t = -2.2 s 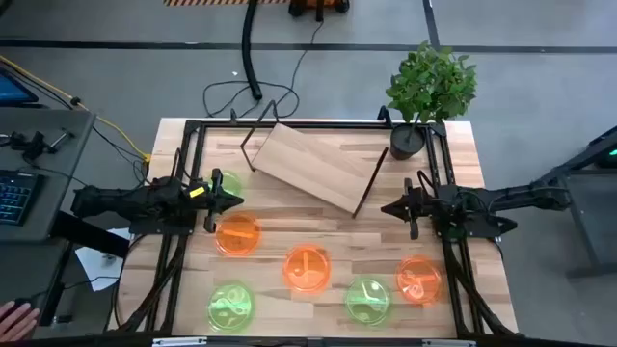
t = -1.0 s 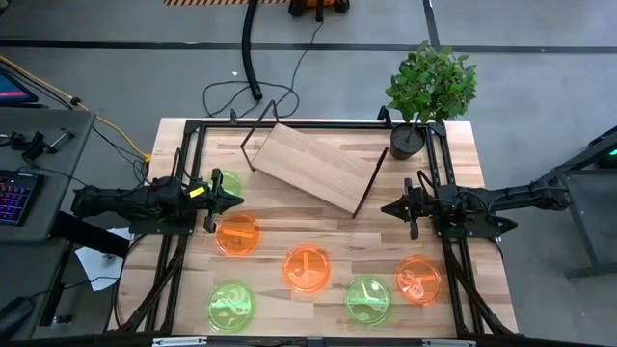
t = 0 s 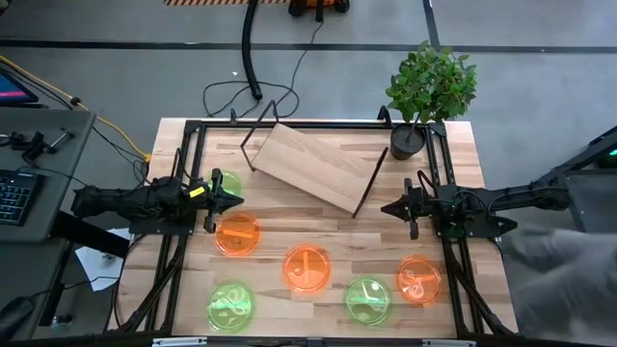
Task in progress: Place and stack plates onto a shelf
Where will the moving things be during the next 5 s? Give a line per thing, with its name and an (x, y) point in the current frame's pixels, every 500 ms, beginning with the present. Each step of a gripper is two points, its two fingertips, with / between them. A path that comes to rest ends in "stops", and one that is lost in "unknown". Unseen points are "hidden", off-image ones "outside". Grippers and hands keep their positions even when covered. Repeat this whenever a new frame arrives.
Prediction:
robot's right gripper: (381, 210)/(381, 210) (381, 210)/(381, 210) (381, 210)/(381, 210) (381, 208)/(381, 208) (390, 216)/(390, 216) (385, 254)/(386, 250) (376, 274)/(381, 267) (374, 281)/(379, 272) (379, 291)/(384, 282) (378, 286)/(382, 281) (378, 284)/(378, 284)

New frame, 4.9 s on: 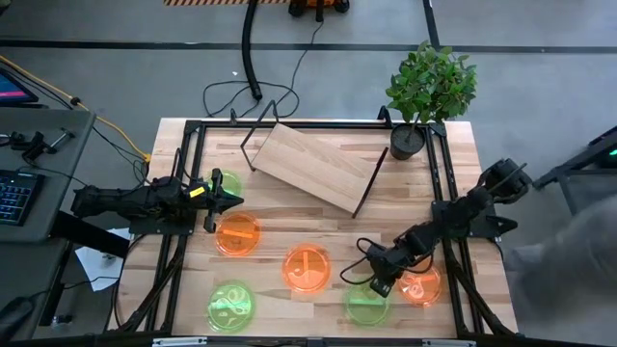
green translucent plate: (366, 303) (360, 309) (360, 309) (360, 309) (359, 309) (359, 307) (357, 305) (355, 304) stops
robot's right gripper: (380, 284)/(380, 284) (372, 279)/(372, 279) (372, 292)/(373, 289) (359, 286)/(365, 277) (363, 293)/(367, 283) (365, 283)/(365, 282) (360, 277)/(360, 277) (364, 269)/(364, 269) (369, 275)/(369, 275) (362, 283)/(365, 278) (359, 288)/(364, 281)

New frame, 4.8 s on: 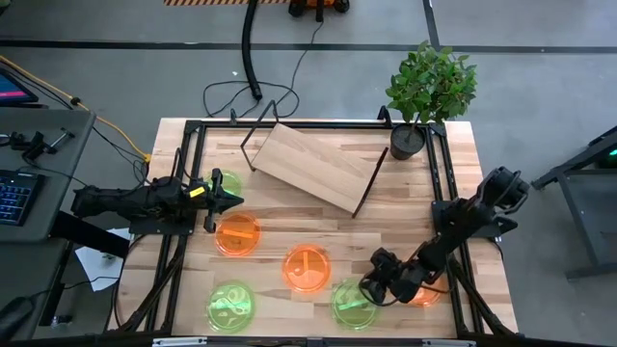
green translucent plate: (354, 304) (350, 302) (347, 301) (349, 291) (302, 202) (316, 192) (331, 182) (345, 173) (343, 178) stops
robot's right gripper: (360, 285)/(365, 278) (360, 285)/(363, 281) (358, 279)/(358, 279) (357, 264)/(357, 264) (323, 181)/(323, 181) (357, 150)/(357, 150) (353, 159)/(353, 159) (356, 155)/(356, 155) (356, 157)/(360, 154) (355, 163)/(359, 157) (375, 203)/(376, 198)

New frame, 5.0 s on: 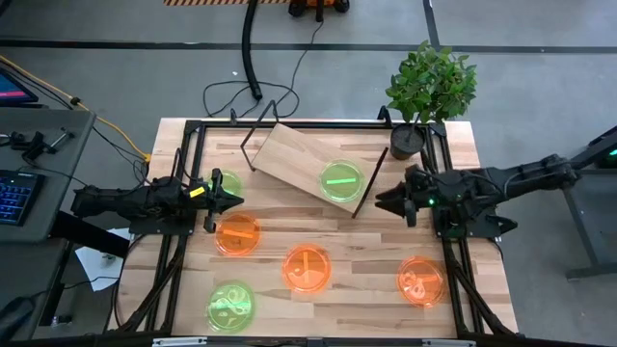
orange translucent plate: (420, 280) (420, 280) (420, 280) (403, 280) (386, 280) (378, 280) (378, 280) (377, 280) (375, 281) (356, 278) (332, 275)
robot's right gripper: (375, 203)/(376, 198) (381, 224)/(380, 217) (408, 260)/(409, 253) (419, 280)/(420, 279) (383, 287)/(383, 287) (378, 270)/(378, 270) (389, 260)/(395, 256) (389, 265)/(396, 260) (389, 268)/(391, 267) (385, 280)/(385, 280) (352, 260)/(352, 260)

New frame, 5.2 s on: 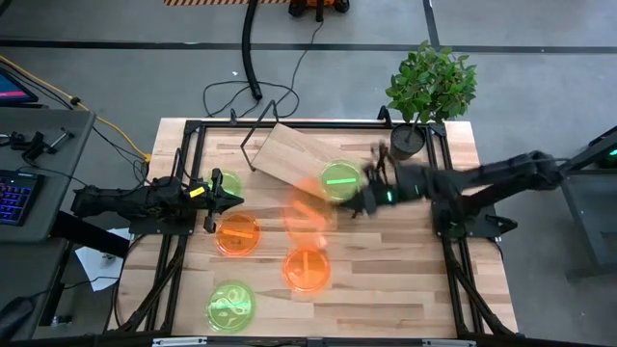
orange translucent plate: (308, 212) (285, 143) (287, 154) (290, 159) stops
robot's left gripper: (244, 201)/(244, 201) (244, 201)/(244, 201) (244, 201)/(244, 201) (244, 201)/(244, 201) (244, 201)/(244, 201) (244, 201)/(244, 201) (244, 200)/(244, 200) (220, 161)/(220, 161) (253, 194)/(252, 195) (261, 209)/(259, 217) (262, 215)/(255, 224)
robot's right gripper: (332, 206)/(332, 206) (309, 138)/(309, 138) (308, 148)/(308, 148) (308, 144)/(308, 143) (306, 130)/(314, 126) (347, 185)/(354, 176) (370, 201)/(372, 192) (370, 185)/(372, 178) (372, 175)/(375, 169) (369, 185)/(372, 177) (369, 188)/(371, 180)

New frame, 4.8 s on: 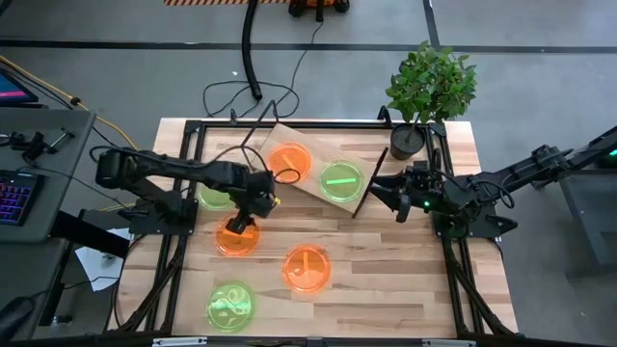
orange translucent plate: (237, 233) (237, 233) (237, 233) (254, 235) (291, 164) (289, 159) (289, 161) (289, 163) stops
robot's left gripper: (260, 216)/(255, 225) (258, 219)/(251, 227) (254, 221)/(251, 225) (260, 213)/(260, 213) (284, 149)/(284, 149) (273, 133)/(273, 133) (276, 142)/(276, 142) (276, 142)/(278, 144) (277, 142)/(281, 149) (291, 165)/(292, 172) (281, 212)/(281, 212)

